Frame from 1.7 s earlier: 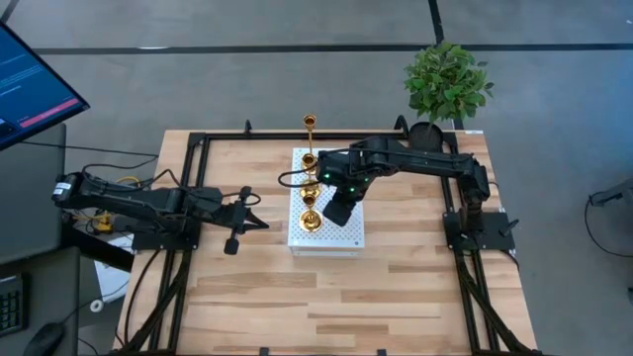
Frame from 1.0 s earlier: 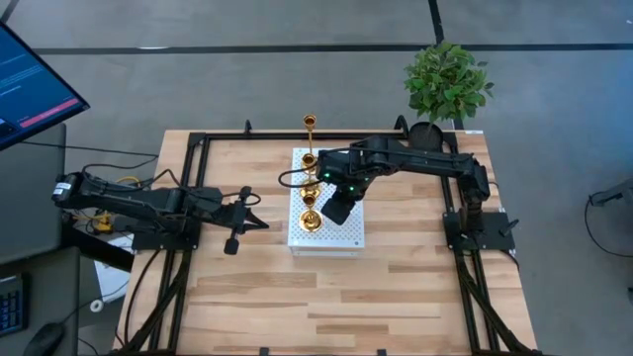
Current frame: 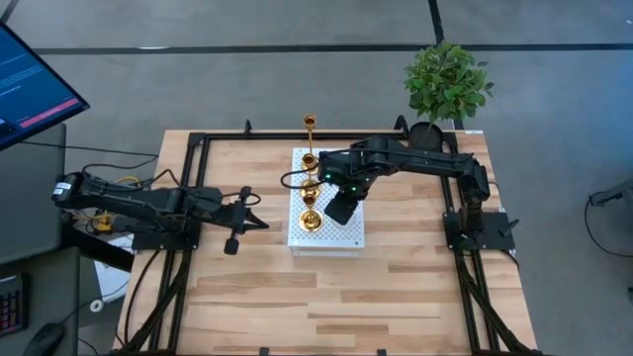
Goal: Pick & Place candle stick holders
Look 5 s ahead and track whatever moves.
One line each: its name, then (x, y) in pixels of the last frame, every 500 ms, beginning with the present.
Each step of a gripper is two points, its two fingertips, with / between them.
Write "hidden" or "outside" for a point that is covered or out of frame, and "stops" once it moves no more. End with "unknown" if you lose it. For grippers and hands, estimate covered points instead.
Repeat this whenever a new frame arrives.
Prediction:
robot's right gripper: (344, 205)/(348, 200) (344, 206)/(347, 200) (348, 206)/(351, 201) (345, 207)/(348, 202) (345, 207)/(345, 206) (347, 219)/(347, 219) (357, 238)/(357, 238) (364, 240)/(364, 240) (353, 237)/(353, 237) (351, 223)/(351, 223) (348, 217)/(348, 217)

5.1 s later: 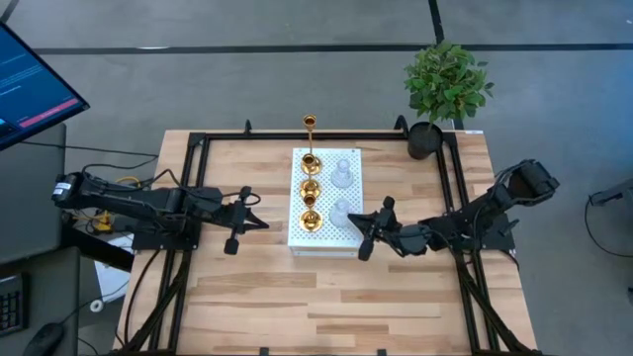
robot's left gripper: (269, 227)/(269, 227) (269, 227)/(269, 227) (269, 226)/(269, 227) (269, 226)/(269, 227) (269, 226)/(269, 227) (269, 226)/(269, 227) (269, 226)/(269, 227) (269, 226)/(269, 227) (272, 229)/(272, 230) (281, 229)/(281, 229) (259, 230)/(259, 230)
robot's right gripper: (348, 216)/(348, 216) (352, 225)/(352, 225) (352, 231)/(352, 231) (370, 207)/(370, 207) (396, 203)/(396, 203) (409, 203)/(409, 203) (406, 216)/(406, 216) (401, 225)/(401, 225) stops

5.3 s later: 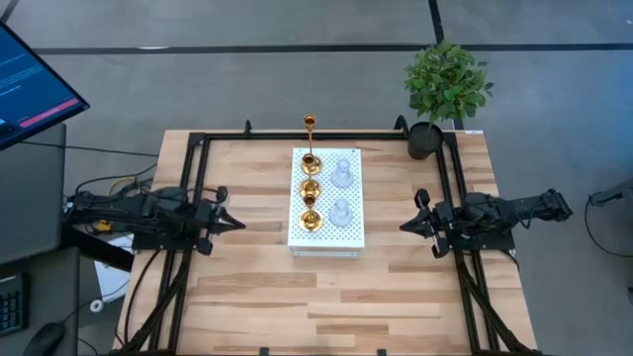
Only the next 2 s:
robot's left gripper: (249, 228)/(249, 229) (251, 237)/(251, 237) (252, 239)/(252, 239) stops

